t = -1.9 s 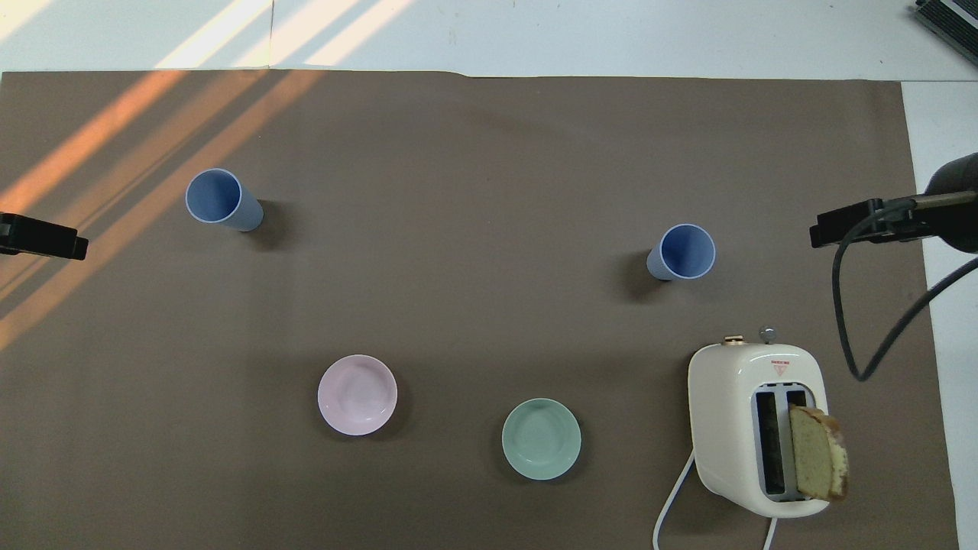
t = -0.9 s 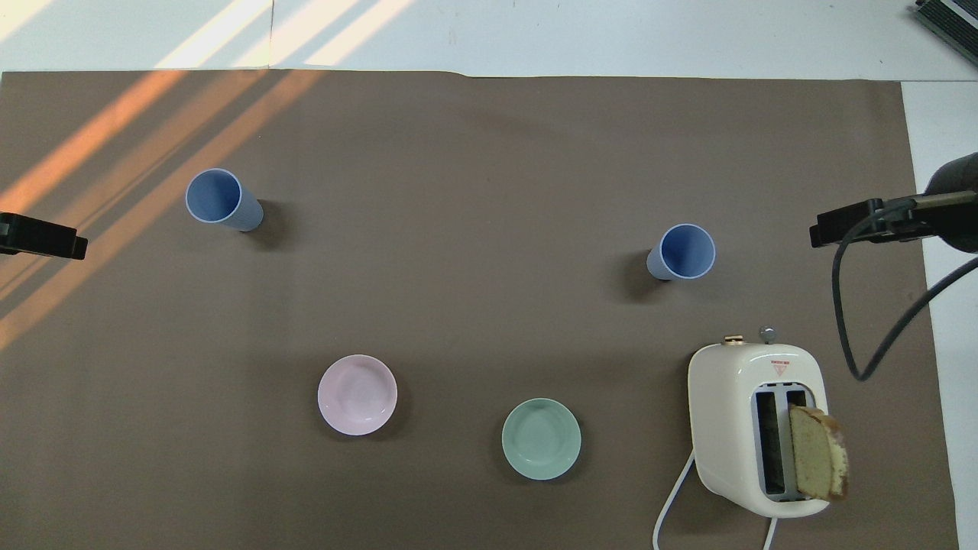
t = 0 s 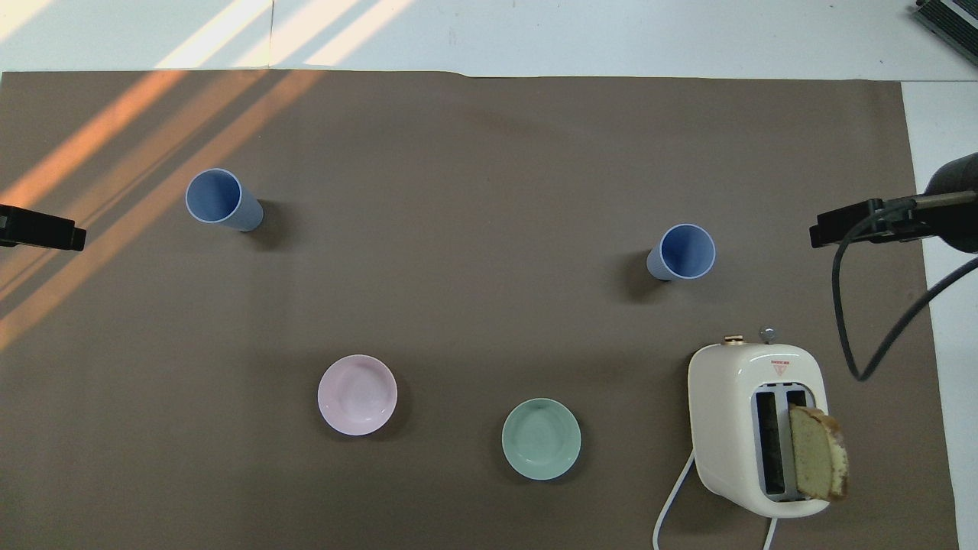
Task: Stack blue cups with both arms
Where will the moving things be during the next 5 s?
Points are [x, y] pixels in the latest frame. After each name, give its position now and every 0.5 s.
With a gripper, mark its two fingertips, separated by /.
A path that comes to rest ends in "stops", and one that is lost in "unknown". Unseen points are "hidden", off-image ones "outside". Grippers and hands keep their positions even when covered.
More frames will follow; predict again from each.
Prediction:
robot's left gripper: [72, 238]/outside [72, 237]/outside [72, 237]/outside [74, 235]/outside [76, 229]/outside [75, 225]/outside [75, 222]/outside [73, 211]/outside [132, 168]/[57, 160] [187, 180]/[124, 172] [212, 198]/[154, 191]

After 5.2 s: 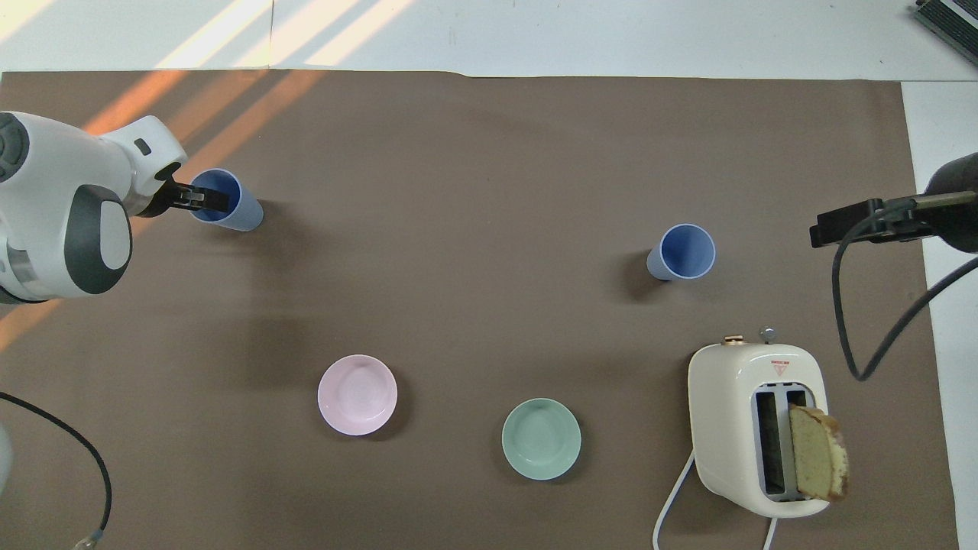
blue cup: [223, 200] [224, 200] [277, 199] [430, 235] [472, 263] stops
robot's left gripper: [219, 203]/[163, 196] [212, 205]/[193, 203] [262, 198]/[259, 197] [411, 233]/[409, 233] [456, 260]/[440, 258] [428, 228]/[367, 226] [227, 210]/[156, 202] [79, 224]/outside [62, 254]/outside [65, 256]/outside [69, 259]/outside
robot's right gripper: [899, 231]/[816, 237] [899, 231]/[816, 237] [899, 231]/[816, 237] [899, 231]/[816, 237] [899, 231]/[816, 237] [899, 231]/[816, 237] [899, 231]/[816, 237] [891, 228]/[810, 234] [797, 227]/[734, 230] [750, 237]/[696, 240] [727, 241]/[700, 242]

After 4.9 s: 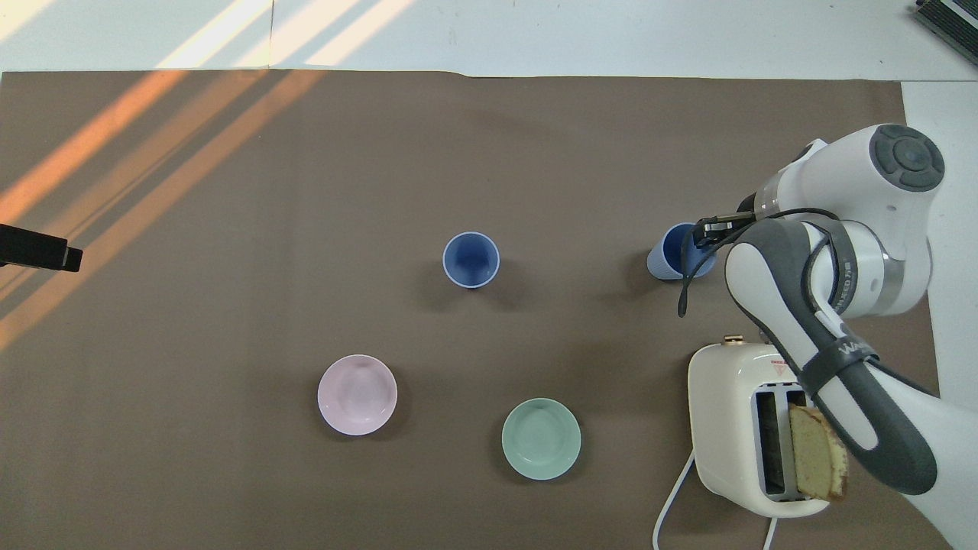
blue cup: [682, 252] [669, 243] [638, 223] [532, 231] [479, 240] [474, 240] [475, 250] stops
robot's left gripper: [68, 259]/outside [63, 258]/outside [62, 258]/outside [62, 258]/outside [62, 258]/outside [63, 258]/outside [63, 258]/outside [63, 258]/outside [57, 260]/outside [51, 261]/outside [49, 261]/outside
robot's right gripper: [736, 240]/[697, 242] [695, 240]/[692, 240] [670, 223]/[666, 223] [563, 238]/[559, 238] [514, 241]/[510, 241] [507, 243]/[504, 242] [512, 248]/[502, 247] [557, 227]/[499, 219] [738, 181]/[663, 186] [850, 218]/[761, 222] [882, 232]/[796, 228]

